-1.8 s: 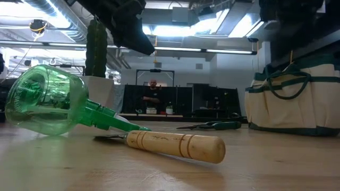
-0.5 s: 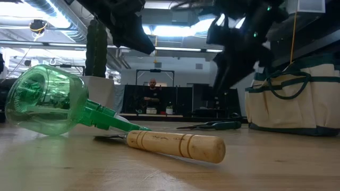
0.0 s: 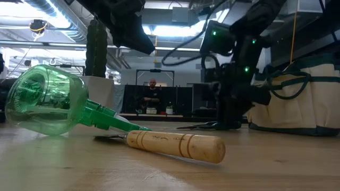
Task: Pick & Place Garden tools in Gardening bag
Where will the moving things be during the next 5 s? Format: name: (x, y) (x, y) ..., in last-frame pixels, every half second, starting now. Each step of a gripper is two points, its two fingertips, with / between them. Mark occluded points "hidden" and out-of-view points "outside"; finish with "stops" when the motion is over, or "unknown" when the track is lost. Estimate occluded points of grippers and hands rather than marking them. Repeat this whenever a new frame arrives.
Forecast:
green-handled pruning shears: (212, 126) (214, 126) (216, 126) (218, 126) (224, 113) hidden hidden hidden hidden hidden (257, 7)
robot's right gripper: (223, 126)/(218, 121) (223, 128)/(219, 125) (221, 129)/(220, 127) (219, 126)/(219, 126) (235, 119)/(234, 120) (233, 2)/(230, 6) outside outside outside outside (250, 3)/(251, 4)

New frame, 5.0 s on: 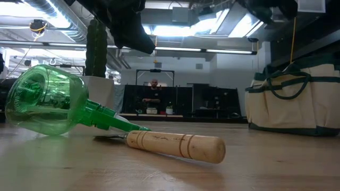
green-handled pruning shears: (257, 7) (267, 27) (275, 36) (283, 45) (277, 50) (271, 54) (269, 56) (270, 57) (272, 58) (275, 59) (280, 66)
robot's right gripper: (250, 3)/(251, 4) (262, 23)/(263, 25) (273, 36)/(274, 37) (278, 43)/(279, 44) (271, 51)/(272, 52) (262, 53)/(263, 55) (263, 54)/(264, 55) (261, 51)/(262, 52) (267, 59)/(268, 60) (270, 58)/(272, 59) (279, 62)/(280, 64)

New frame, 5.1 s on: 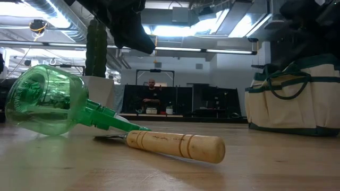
robot's right gripper: (282, 66)/(283, 68) (280, 67)/(284, 71) (283, 63)/(287, 67) (280, 49)/(284, 53) (259, 34)/(262, 39) (260, 56)/(263, 60) (267, 60)/(271, 63) (259, 39)/(262, 42) (212, 2)/(212, 9) outside outside/(148, 26)

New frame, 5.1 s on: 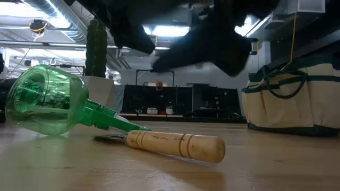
wooden-handled trowel: (162, 145) (162, 145) (158, 140) (159, 139) (178, 137) (220, 87) (239, 16) hidden (218, 1) (223, 0) (234, 4)
robot's right gripper: (137, 5)/(155, 56) (153, 110)/(169, 120) (169, 145)/(180, 142) (183, 151)/(187, 147) (175, 153)/(180, 153) (253, 91)/(250, 96) outside outside outside (205, 5)/(207, 10) outside

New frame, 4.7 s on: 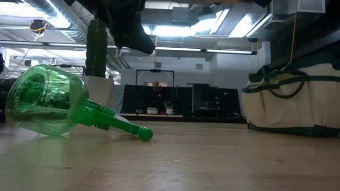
wooden-handled trowel: (226, 0) (239, 6) (252, 12) (257, 16) (263, 19) (274, 40) (296, 54) (311, 55) (298, 59) (293, 65) (290, 66)
robot's right gripper: outside/(215, 1) (233, 3)/(235, 6) (255, 12)/(257, 14) (257, 11)/(259, 14) (267, 17)/(270, 19) (277, 38)/(280, 39) (298, 52)/(301, 53) (320, 51)/(324, 52) (302, 59)/(305, 59) (296, 68)/(299, 68) (293, 69)/(298, 69)

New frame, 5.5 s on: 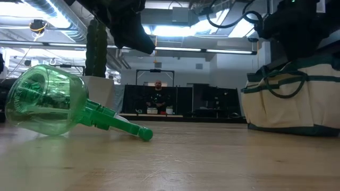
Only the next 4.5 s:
green spray bottle: (66, 105) (66, 105) (66, 105) (66, 105) (66, 105) (66, 105) (66, 105) (77, 107) (88, 108) (96, 109)
robot's right gripper: (293, 68)/(301, 69) (264, 64)/(270, 67) (227, 34)/(230, 41) outside/(179, 3) (137, 42)/(140, 54) (93, 67)/(100, 72) (106, 102)/(109, 99) (104, 106)/(108, 103) (103, 122)/(106, 118) (104, 120)/(105, 120)

